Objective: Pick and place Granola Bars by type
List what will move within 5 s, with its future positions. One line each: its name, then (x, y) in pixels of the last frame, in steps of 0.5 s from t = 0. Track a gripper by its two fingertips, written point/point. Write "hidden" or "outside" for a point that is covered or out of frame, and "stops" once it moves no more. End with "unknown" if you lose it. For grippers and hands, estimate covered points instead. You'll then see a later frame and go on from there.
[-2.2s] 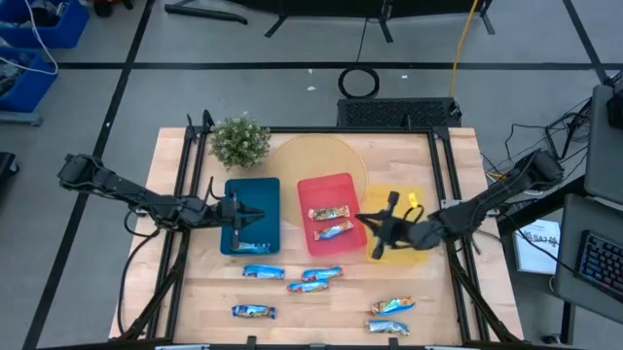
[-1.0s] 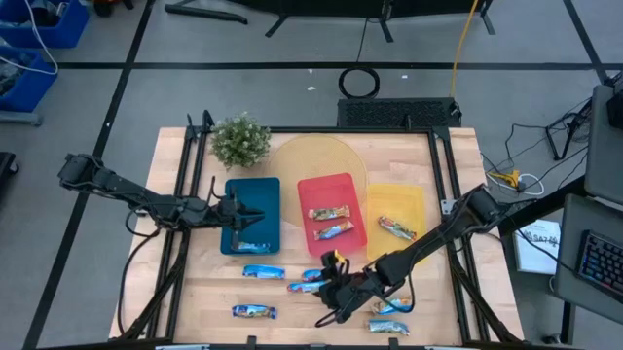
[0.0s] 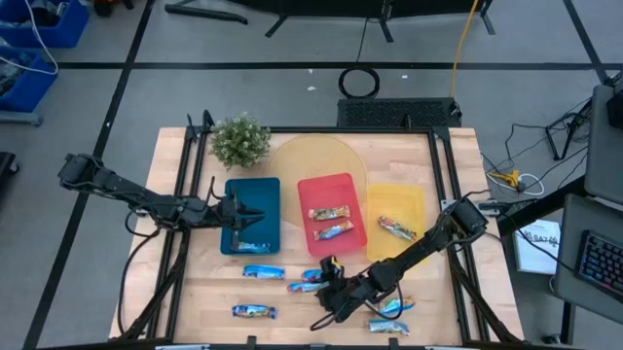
light blue granola bar: (308, 286) (308, 287) (308, 293) (357, 237) (385, 216) (394, 216) stops
robot's left gripper: (265, 214)/(265, 218) (265, 214)/(265, 218) (265, 218)/(265, 223) (265, 218)/(265, 223) (265, 218)/(265, 223) (265, 218)/(265, 222) (265, 217)/(265, 222) (266, 227)/(266, 229) (274, 251)/(273, 257) (274, 266)/(273, 287) (273, 268)/(272, 288)
robot's right gripper: (314, 294)/(311, 283) (314, 292)/(312, 282) (312, 292)/(311, 290) (352, 236)/(352, 236) (395, 215)/(395, 215) (397, 221)/(398, 218) (387, 210)/(389, 203) (386, 193)/(386, 192) (382, 201)/(382, 201) stops

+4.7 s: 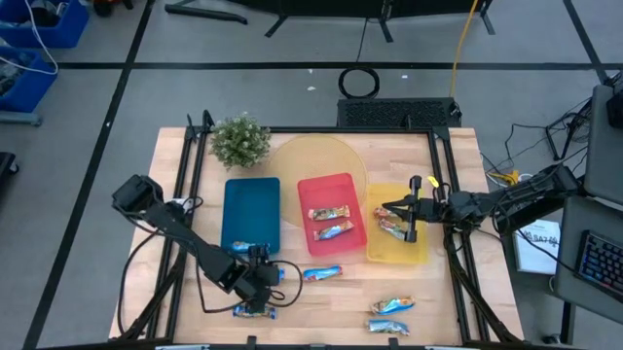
bright blue granola bar: (264, 272) hidden hidden hidden hidden hidden hidden (253, 237) stops
robot's left gripper: (272, 270)/(271, 291) (273, 268)/(272, 289) (272, 275)/(272, 283) (272, 277)/(271, 281) (257, 235)/(258, 239) (256, 235)/(256, 238) (257, 232)/(258, 244) (265, 226)/(266, 240) (274, 233)/(274, 233) (276, 229)/(276, 229) (275, 219)/(275, 219)

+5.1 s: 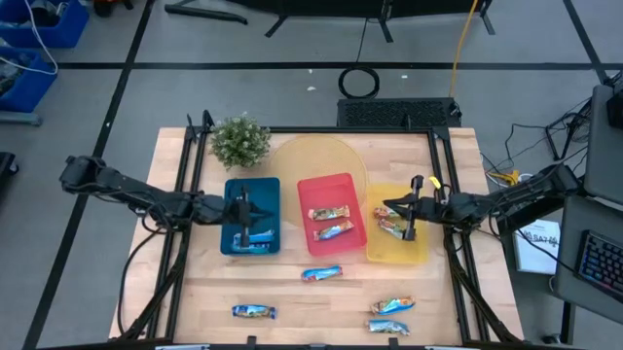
blue and tan granola bar: (392, 305) (392, 305) (392, 305) (392, 305) (392, 305) (395, 300) (384, 285) (363, 267) (346, 240) (334, 216) (334, 219)
robot's right gripper: (383, 201)/(383, 201) (366, 215)/(366, 215) (373, 277)/(373, 277) (401, 301)/(401, 301) (402, 312)/(401, 298) (406, 307)/(405, 295) (400, 305)/(400, 297) (379, 292)/(379, 289) (338, 221)/(337, 219) (340, 216)/(339, 215) (338, 215)/(336, 206)

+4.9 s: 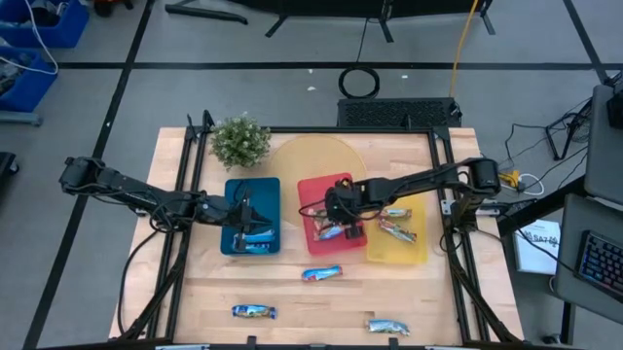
light blue granola bar: (322, 273) (322, 273) (322, 273) (322, 273) (322, 273) (322, 273) (322, 273) (322, 273) (322, 275) (337, 267) (361, 252)
robot's left gripper: (272, 223)/(272, 225) (273, 222)/(273, 224) (273, 222)/(273, 224) (273, 223)/(273, 225) (275, 225)/(275, 227) (299, 248)/(299, 250) (310, 265)/(309, 280) (316, 266)/(316, 286) (314, 270)/(314, 281) (317, 283)/(316, 286) (350, 238)/(350, 240)
robot's right gripper: (338, 215)/(337, 209) (336, 216)/(334, 205) (341, 222)/(340, 221) (355, 229)/(355, 229) (374, 223)/(374, 223) (378, 218)/(378, 218) (378, 218)/(378, 218) (378, 218)/(378, 218) (378, 219)/(378, 219) (378, 219)/(378, 219) (388, 196)/(388, 196)

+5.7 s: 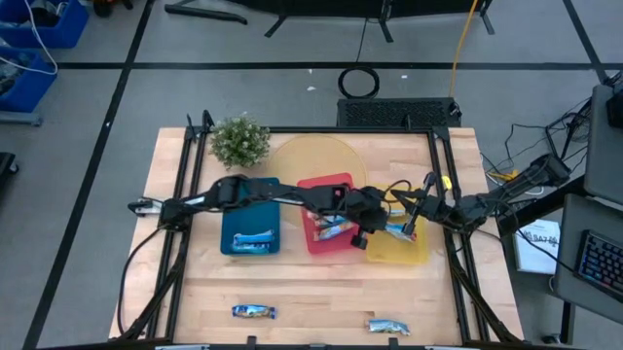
light blue granola bar: (395, 230) (391, 236) (387, 242) (387, 242) (387, 242) (387, 242) (387, 242) (387, 242) (387, 242) (387, 242) hidden
robot's left gripper: (387, 226)/(386, 228) (387, 226)/(384, 233) (359, 228)/(353, 239) (290, 220)/(289, 222) (267, 216)/(267, 216) (266, 207)/(266, 208) (266, 213)/(266, 214) (266, 213)/(266, 216) stops
robot's right gripper: (391, 190)/(391, 190) (391, 193)/(391, 193) (391, 193)/(391, 193) (388, 198)/(388, 198) (387, 206)/(387, 206) (372, 214)/(372, 214) (358, 290)/(358, 290) (365, 332)/(366, 317) (382, 335)/(384, 317) (383, 331)/(384, 314) (390, 326)/(390, 313)

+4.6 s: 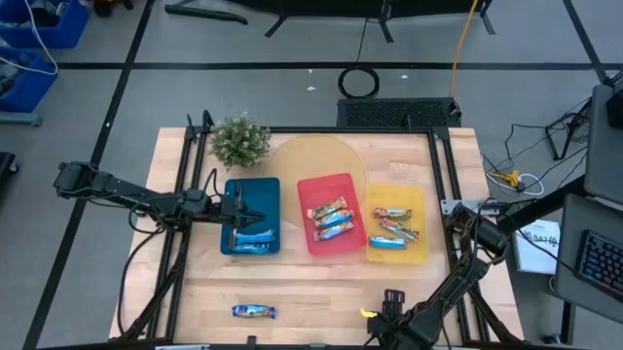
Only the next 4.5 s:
robot's left gripper: (266, 218)/(266, 220) (266, 217)/(266, 220) (266, 218)/(266, 220) (266, 216)/(266, 219) (266, 214)/(266, 217) (266, 216)/(266, 219) (265, 216)/(265, 219) (266, 216)/(266, 218) (268, 212)/(268, 215) (258, 260)/(258, 260)
robot's right gripper: (384, 331)/(385, 314) (390, 325)/(390, 315) (380, 290)/(380, 287) (333, 215)/(333, 212) (329, 216)/(328, 213) (324, 217)/(321, 210) (338, 210)/(337, 207) (371, 199)/(371, 199) (374, 204)/(374, 204) (374, 209)/(374, 209)

